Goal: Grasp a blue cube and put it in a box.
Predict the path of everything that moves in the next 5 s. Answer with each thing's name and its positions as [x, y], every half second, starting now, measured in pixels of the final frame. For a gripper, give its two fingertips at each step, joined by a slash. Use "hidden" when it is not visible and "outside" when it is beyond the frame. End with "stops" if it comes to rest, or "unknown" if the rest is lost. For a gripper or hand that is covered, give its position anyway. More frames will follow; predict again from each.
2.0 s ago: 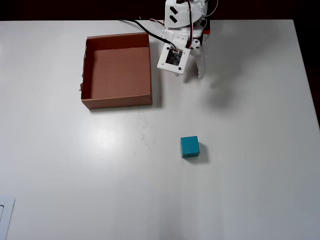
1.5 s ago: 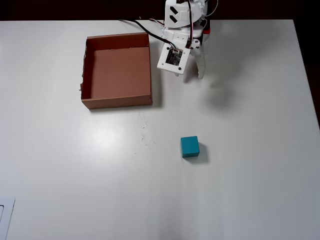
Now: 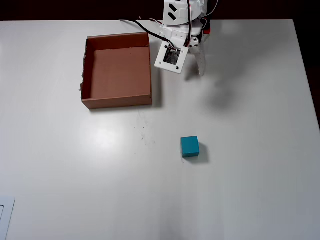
gripper: [180, 74]/[188, 78] [168, 67]/[180, 74] [153, 96]/[168, 105] [167, 123]/[191, 136] [177, 141]/[199, 153] [186, 149]/[206, 160] [186, 150]/[200, 158] [182, 151]/[192, 157] [186, 151]/[194, 156] [187, 151]/[188, 152] [187, 150]/[188, 151]

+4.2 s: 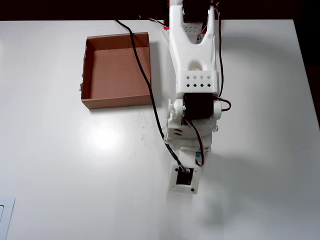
blue cube: [192, 146] [192, 146] [186, 141] [175, 133] [155, 115] [123, 84] [122, 77] [121, 70] [121, 69] [122, 72] [122, 72]
gripper: [186, 151]/[191, 154] [187, 150]/[188, 151] [187, 150]/[188, 151] [176, 142]/[178, 144] [146, 114]/[147, 116] [119, 82]/[119, 84] [112, 63]/[112, 65] [116, 61]/[116, 63] [120, 67]/[120, 69] [120, 72]/[120, 74] [122, 71]/[122, 79]

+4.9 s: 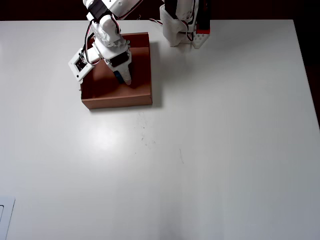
gripper: [122, 71]/[122, 77] [123, 71]/[122, 85] [122, 67]/[120, 81] [113, 59]/[110, 74] [110, 46]/[107, 60] [112, 34]/[109, 49] [119, 35]/[120, 49] [135, 41]/[140, 55] [154, 49]/[165, 60] [173, 60]/[186, 67] [181, 74]/[194, 78]

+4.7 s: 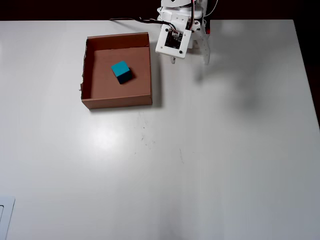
gripper: [176, 67]/[190, 73] [183, 76]/[195, 80] stops

